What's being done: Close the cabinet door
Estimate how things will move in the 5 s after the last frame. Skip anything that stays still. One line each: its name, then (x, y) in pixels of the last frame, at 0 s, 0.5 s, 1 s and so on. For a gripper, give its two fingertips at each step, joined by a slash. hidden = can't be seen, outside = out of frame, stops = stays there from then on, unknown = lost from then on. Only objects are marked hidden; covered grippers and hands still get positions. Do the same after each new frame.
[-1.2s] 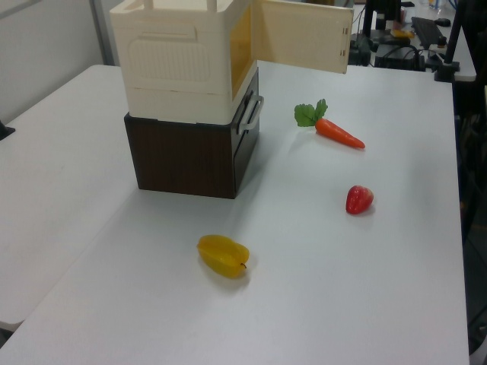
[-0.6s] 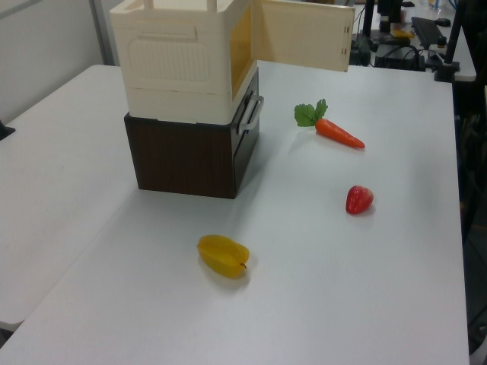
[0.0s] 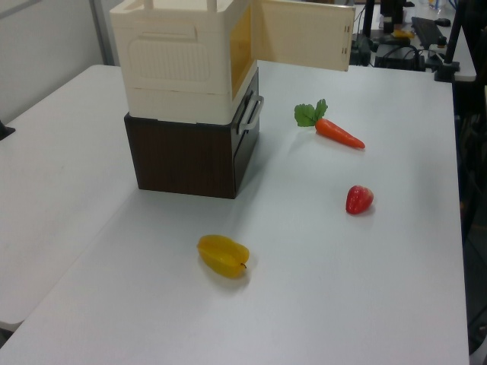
cream cabinet door: (303, 33) (303, 33) (303, 33) (303, 32) (301, 34) (294, 39) (281, 43) (259, 47) (244, 48) stops
gripper: (398, 24)/(390, 33) (399, 34)/(397, 37) (386, 32)/(386, 32) (354, 43)/(354, 44) (339, 43)/(339, 43) (320, 56)/(321, 56) (296, 60)/(296, 60) (264, 67)/(264, 67) (241, 71)/(241, 71) (237, 69)/(237, 69) (261, 77)/(261, 77)

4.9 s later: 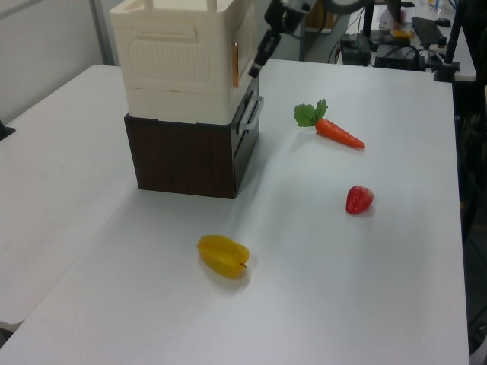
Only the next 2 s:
gripper: (249, 75)/(249, 75) (317, 63)/(317, 64) (362, 47)/(356, 55) (376, 41)/(368, 52) unknown

